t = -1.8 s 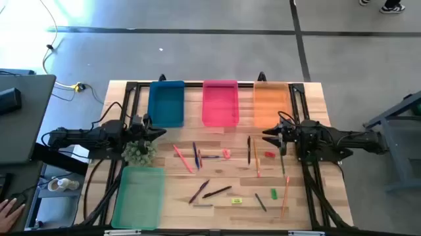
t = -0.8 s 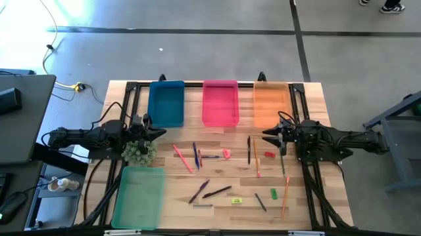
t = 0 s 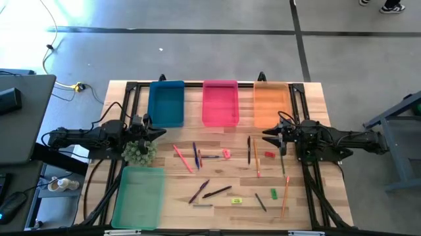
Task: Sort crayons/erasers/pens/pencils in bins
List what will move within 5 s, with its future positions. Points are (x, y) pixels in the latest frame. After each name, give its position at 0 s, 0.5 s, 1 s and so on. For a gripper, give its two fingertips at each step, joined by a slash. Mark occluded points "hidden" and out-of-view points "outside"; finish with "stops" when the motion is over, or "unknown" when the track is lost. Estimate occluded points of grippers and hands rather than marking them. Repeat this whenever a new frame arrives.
robot's left gripper: (166, 132)/(166, 132) (166, 132)/(166, 132) (166, 132)/(166, 132) (166, 128)/(166, 128) (165, 127)/(165, 127) (165, 126)/(165, 126) (164, 123)/(164, 123) stops
robot's right gripper: (262, 138)/(262, 133) (262, 138)/(262, 133) (262, 138)/(262, 133) (262, 137)/(262, 132) (263, 123)/(264, 122) (269, 115)/(268, 115) (261, 135)/(265, 134) (259, 152)/(264, 152) (254, 167)/(260, 167) (256, 175)/(263, 174) (256, 175)/(263, 174)

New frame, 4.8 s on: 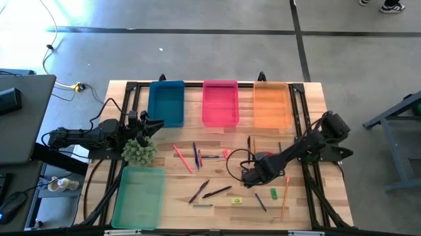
orange pencil: (257, 158) (257, 158) (257, 158) hidden hidden hidden hidden (278, 91) (276, 95) (274, 99) (272, 102)
robot's left gripper: (164, 122)/(164, 124) (164, 122)/(164, 124) (164, 122)/(164, 124) (164, 122)/(164, 124) (164, 120)/(164, 123) (165, 122)/(165, 126) (162, 118)/(161, 123) (156, 104)/(157, 109) (177, 111)/(179, 117) (186, 118)/(187, 124) (191, 128)/(195, 131)
robot's right gripper: (257, 175)/(263, 174) (257, 176)/(262, 176) (260, 176)/(260, 176) (261, 176)/(262, 176) (252, 167)/(252, 167) (256, 144)/(256, 144) (270, 123)/(270, 123) (282, 108)/(282, 108) (278, 111)/(278, 111) (279, 115)/(279, 115) (277, 116)/(277, 116)

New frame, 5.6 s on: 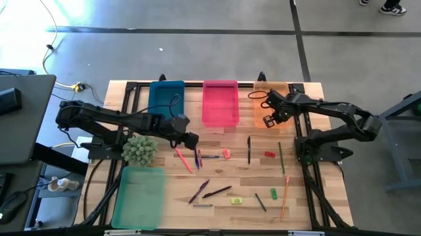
robot's left gripper: (193, 139)/(198, 141) (192, 147)/(196, 148) (193, 154)/(197, 155) (196, 151)/(199, 152) (191, 144)/(194, 145) (190, 142)/(196, 144) (192, 148)/(198, 150) (192, 152)/(198, 153) stops
robot's right gripper: (277, 119)/(277, 119) (278, 120)/(279, 120) (276, 121)/(281, 119) (275, 118)/(280, 116) (276, 118)/(281, 116) (278, 119)/(282, 117) (279, 104)/(284, 101) stops

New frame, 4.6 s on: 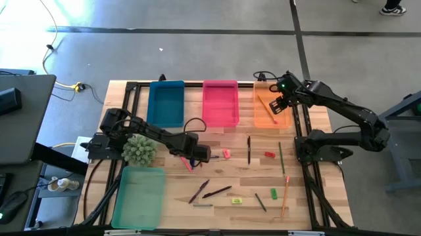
blue pen: (193, 156) hidden hidden hidden hidden (190, 141) (181, 114) (172, 96) (169, 93) (172, 100) (172, 103)
robot's left gripper: (190, 155)/(195, 156) (190, 152)/(195, 153) (192, 152)/(193, 153) (193, 153)/(193, 153) (194, 153)/(195, 153) (191, 141)/(192, 141) (182, 113)/(182, 113) (169, 94)/(170, 94) (167, 92)/(168, 92) (171, 99)/(171, 99) (171, 101)/(172, 102)
robot's right gripper: (279, 102)/(284, 100) (279, 102)/(284, 100) (279, 103)/(284, 100) (279, 103)/(284, 100) (279, 103)/(284, 100) (279, 103)/(284, 99) (275, 103)/(279, 99) (267, 95)/(271, 93) (262, 88)/(267, 87) (259, 91)/(263, 91) (251, 103)/(255, 102)

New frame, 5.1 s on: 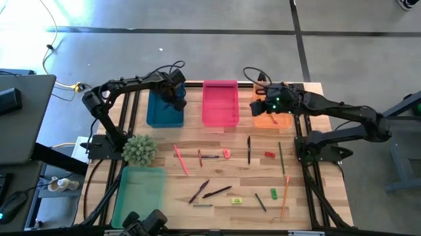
robot's left gripper: (171, 101)/(173, 102) (171, 100)/(174, 104) (173, 95)/(176, 98) (173, 104)/(177, 107) (178, 120)/(181, 123) (179, 136)/(181, 139) (174, 133)/(176, 138) (164, 123)/(167, 127) stops
robot's right gripper: (249, 106)/(254, 105) (238, 113)/(242, 111) (237, 117)/(242, 114) (239, 133)/(244, 130) (241, 146)/(245, 143) (241, 149)/(246, 146) (223, 144)/(228, 142) (222, 152)/(227, 150) (222, 154)/(227, 152) stops

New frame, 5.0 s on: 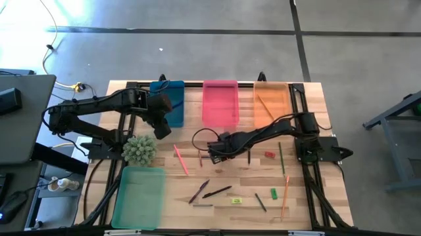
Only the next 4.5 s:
robot's left gripper: (164, 120)/(166, 124) (164, 119)/(166, 124) (160, 113)/(162, 118) (158, 110)/(160, 114) (158, 107)/(159, 112) (160, 106)/(162, 111) (163, 103)/(167, 107) (168, 101)/(172, 103) (171, 105)/(175, 107) (174, 116)/(179, 118)
robot's right gripper: (224, 155)/(229, 153) (227, 156)/(232, 154) (229, 156)/(231, 155) (225, 154)/(227, 154) (216, 134)/(218, 134) (217, 112)/(219, 111) (221, 100)/(222, 99) (221, 108)/(222, 106) (221, 111)/(224, 108) (224, 106)/(228, 102)

